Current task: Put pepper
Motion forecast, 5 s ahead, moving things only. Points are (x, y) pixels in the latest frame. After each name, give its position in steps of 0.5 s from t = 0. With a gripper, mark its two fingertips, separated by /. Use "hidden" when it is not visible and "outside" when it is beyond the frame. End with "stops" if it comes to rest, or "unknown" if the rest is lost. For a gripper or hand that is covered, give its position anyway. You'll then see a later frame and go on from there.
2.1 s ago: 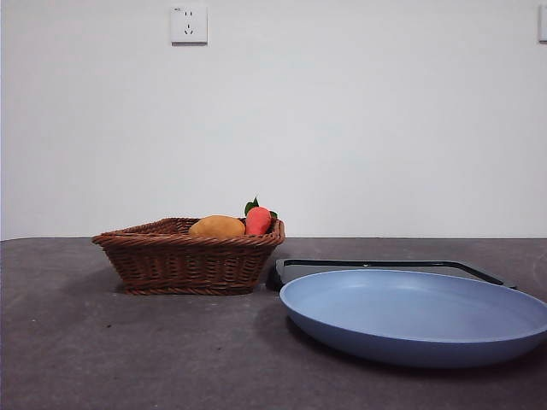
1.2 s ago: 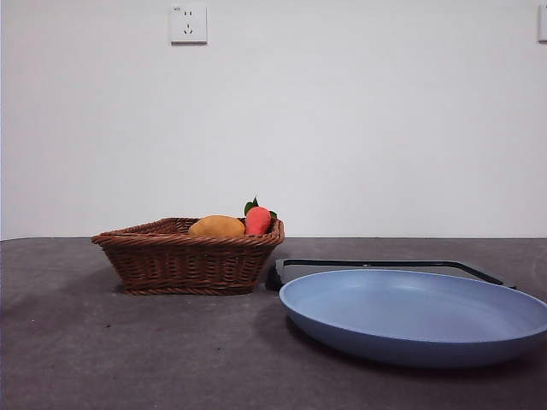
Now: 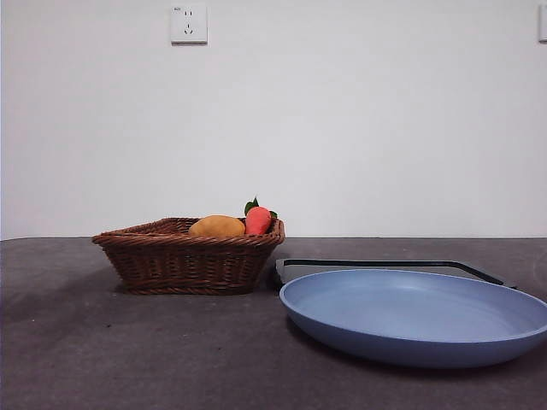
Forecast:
blue plate: (415, 318) (415, 318) (415, 317) (415, 296) (433, 207) (468, 111) (470, 104) (469, 108) (441, 152) (411, 195) (411, 200)
green pepper: hidden hidden hidden hidden hidden hidden hidden hidden (242, 139) (339, 134) (385, 185)
left gripper: outside outside outside outside (65, 103)/(110, 65) (169, 203)/(218, 197) (170, 260)/(213, 259) (177, 239)/(204, 242) (234, 144)/(265, 150) (325, 143)/(362, 149) (354, 196)/(399, 202)
right gripper: outside outside (483, 287)/(521, 299) (490, 286)/(504, 289) (497, 228)/(510, 232) outside outside outside outside (493, 192)/(502, 198) (493, 195)/(503, 202)

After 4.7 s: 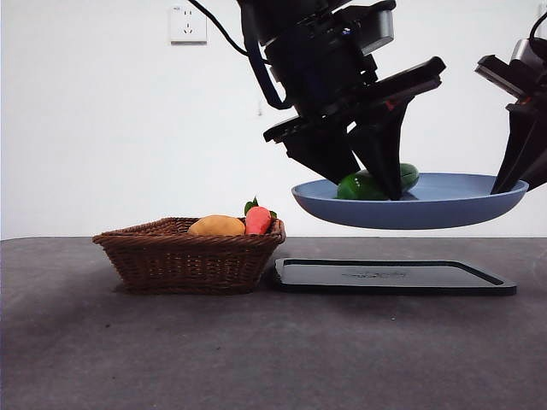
blue plate: (410, 201) (411, 199) (397, 207) (383, 234) (380, 260) stops
green pepper: (378, 184) (391, 187) (386, 198) (379, 228) (375, 255) stops
left gripper: (360, 193)/(397, 201) (350, 199)/(402, 202) outside outside outside outside outside outside outside outside outside
right gripper: (491, 196)/(501, 202) (494, 194)/(504, 201) (474, 201)/(481, 210) (453, 228)/(458, 238) (440, 260)/(457, 270) (469, 126)/(497, 140) outside outside outside outside outside

